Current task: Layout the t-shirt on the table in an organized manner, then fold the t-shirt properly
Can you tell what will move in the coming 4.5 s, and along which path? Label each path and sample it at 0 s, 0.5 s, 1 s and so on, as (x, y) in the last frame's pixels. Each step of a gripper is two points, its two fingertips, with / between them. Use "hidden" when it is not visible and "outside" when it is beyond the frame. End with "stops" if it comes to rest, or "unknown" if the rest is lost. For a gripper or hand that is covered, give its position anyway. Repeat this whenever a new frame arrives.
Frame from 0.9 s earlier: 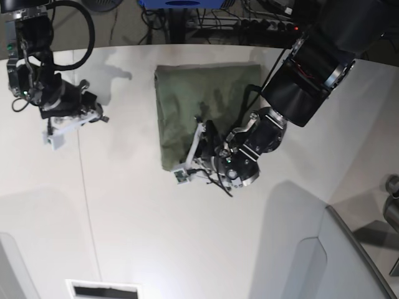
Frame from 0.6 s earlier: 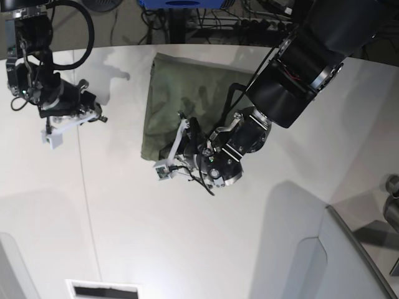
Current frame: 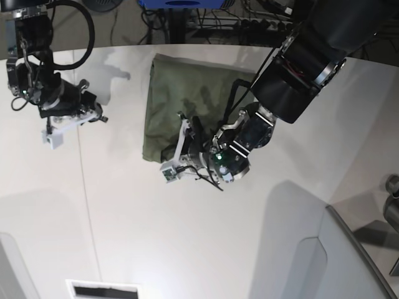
green t-shirt: (199, 115) (201, 114) (198, 116) (194, 113) (190, 110) stops
robot's left gripper: (185, 146)/(183, 144) (200, 153)/(198, 151) (189, 153)/(187, 151) (177, 148)/(175, 146) (186, 160)/(173, 142) (184, 197)/(167, 170) (209, 117)/(209, 117) (211, 87)/(211, 87) (221, 116)/(221, 116) (281, 46)/(281, 46)
robot's right gripper: (101, 119)/(101, 119) (100, 115)/(100, 115) (101, 115)/(101, 115) (100, 115)/(100, 115) (100, 115)/(100, 115) (101, 116)/(100, 115) (165, 89)/(164, 89) (162, 79)/(162, 79) (154, 87)/(154, 87) (95, 48)/(95, 48)

